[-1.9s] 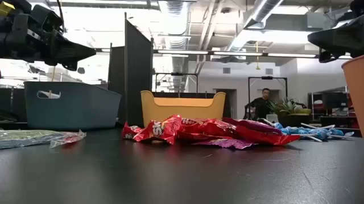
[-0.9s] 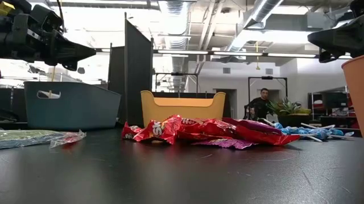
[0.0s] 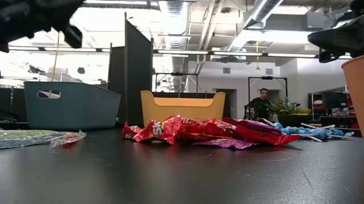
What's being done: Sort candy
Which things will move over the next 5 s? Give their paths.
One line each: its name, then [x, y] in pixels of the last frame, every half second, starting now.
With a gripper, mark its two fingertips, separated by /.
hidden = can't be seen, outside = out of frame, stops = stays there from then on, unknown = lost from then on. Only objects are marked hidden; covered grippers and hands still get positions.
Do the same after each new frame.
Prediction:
red candy in clear wrapper: [56, 135] [56, 135] [56, 135] [56, 135] [56, 135] [56, 135] [55, 132] [80, 89] [92, 58] [103, 49] [95, 38]
robot's left gripper: [88, 7]/[87, 6] [78, 83]/[66, 72] [48, 121]/[36, 122] [47, 132]/[40, 137] [56, 123]/[54, 124] [54, 133]/[53, 136] [52, 133]/[51, 133] [81, 89]/[81, 89] [93, 53]/[93, 53] [117, 42]/[117, 42] outside
robot's right gripper: [310, 38]/[309, 38] [309, 38]/[309, 38] [309, 35]/[309, 35] [309, 31]/[309, 32] stops

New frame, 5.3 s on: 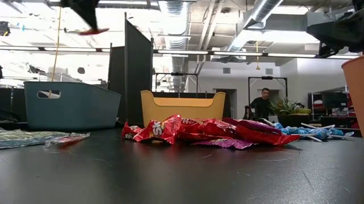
red Skittles packet: [133, 132] [133, 132] [133, 132] [133, 132] [133, 132] [130, 133] [132, 131] [150, 59] [162, 31] [169, 19] hidden
robot's left gripper: [94, 33]/[94, 33] [75, 50]/[80, 53] [89, 53]/[96, 55] [96, 55]/[96, 51] [128, 92]/[123, 98] [133, 124]/[123, 133] [129, 134]/[127, 136] [146, 70]/[146, 70] outside [168, 38]/[168, 38] [167, 79]/[169, 79]
robot's right gripper: [309, 29]/[309, 29] [309, 27]/[309, 27] [309, 23]/[309, 23] [304, 27]/[304, 27] [302, 28]/[302, 28] [302, 28]/[302, 28] [302, 28]/[302, 28] [302, 28]/[302, 28] [302, 30]/[302, 30] [302, 28]/[302, 28] [298, 29]/[298, 29]

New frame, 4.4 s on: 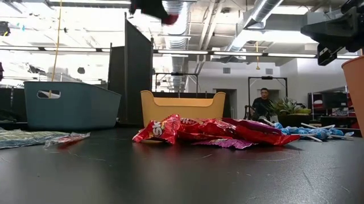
blue lollipop: [275, 125] [275, 125] [275, 125] [275, 125] [275, 125] [275, 125] [276, 126] [277, 126] [278, 127] [281, 126] [284, 114]
robot's left gripper: [168, 26]/[169, 26] [168, 76]/[169, 76] [159, 83]/[168, 81] [169, 66]/[177, 61] [174, 34]/[178, 22] [153, 42]/[153, 30] [139, 49]/[134, 34] [139, 41]/[132, 27] stops
robot's right gripper: [302, 29]/[302, 29] [300, 27]/[300, 28] [291, 32]/[288, 42] [279, 27]/[278, 39] [255, 72]/[262, 78] [257, 109]/[264, 109] [256, 109]/[263, 110] [262, 112]/[270, 113] [266, 127]/[273, 125] [268, 124]/[268, 124] [264, 110]/[264, 110]

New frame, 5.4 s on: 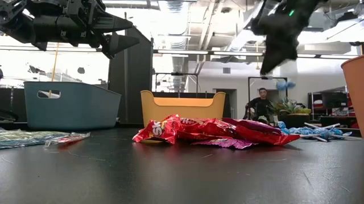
red candy in clear wrapper: [68, 139] [68, 139] [68, 139] [68, 139] [68, 139] [68, 139] [68, 139] [70, 139] [80, 139] [91, 136] [91, 114]
blue lollipop: [279, 84] [351, 46] hidden hidden hidden hidden hidden hidden hidden hidden hidden
robot's left gripper: [139, 42]/[132, 28] [138, 48]/[133, 33] [137, 51]/[134, 34] [135, 53]/[131, 35] [134, 55]/[133, 42] [123, 55]/[111, 45] [103, 96]/[83, 92] [84, 127]/[47, 127] [99, 149]/[72, 155] [94, 147]/[93, 147] [104, 112]/[104, 112]
robot's right gripper: [261, 71]/[261, 71] [336, 36]/[336, 36] outside outside outside [274, 25]/[278, 32] [240, 17]/[242, 24] [241, 21]/[244, 27] stops

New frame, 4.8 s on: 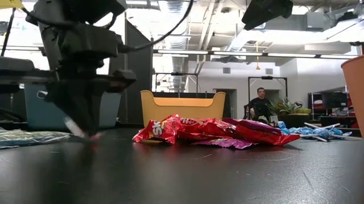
red candy in clear wrapper: [85, 133] [100, 86] [71, 81] [74, 76] [77, 71] hidden hidden hidden hidden hidden hidden
red Skittles packet: [187, 125] [187, 125] [187, 125] [187, 125] [187, 125] [187, 125] [187, 125] [187, 125] [187, 125] [187, 125] [183, 108]
robot's left gripper: [95, 133]/[95, 133] [107, 85]/[106, 85] [77, 82]/[77, 82] [64, 79]/[64, 79] [80, 55]/[80, 55] [103, 58]/[103, 58] [97, 62]/[97, 62] [105, 64]/[108, 62] [134, 82]/[127, 79] [160, 117]/[155, 120] [167, 137]/[163, 141]
robot's right gripper: [242, 21]/[245, 28] [243, 20]/[246, 27] [245, 17]/[247, 24] [246, 17]/[248, 24] [246, 17]/[247, 24] [245, 17]/[247, 24] [244, 16]/[246, 23] [243, 21]/[245, 28] [215, 57]/[216, 60] [214, 54]/[215, 58] [213, 54]/[215, 58]

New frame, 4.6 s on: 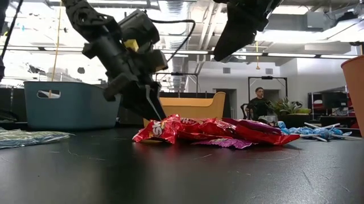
red Skittles packet: [187, 125] [182, 104] [177, 82] [173, 60] [170, 69] [168, 76] hidden hidden hidden hidden hidden
robot's left gripper: [164, 121]/[158, 124] [166, 135]/[164, 138] [164, 97]/[164, 97] [162, 61]/[162, 61] [162, 70]/[162, 70] [161, 82]/[162, 83] [163, 68]/[168, 68] [145, 34]/[147, 25] [130, 43]/[125, 30] [123, 46]/[114, 32] [122, 47]/[113, 32]
robot's right gripper: [214, 54]/[215, 58] [213, 54]/[215, 58] [213, 54]/[215, 58] [211, 52]/[212, 56] [211, 43]/[212, 49] [206, 25]/[207, 34] [242, 50]/[241, 55] [257, 81]/[260, 83] [260, 113]/[265, 111] [267, 130]/[270, 126] [267, 133]/[269, 132]

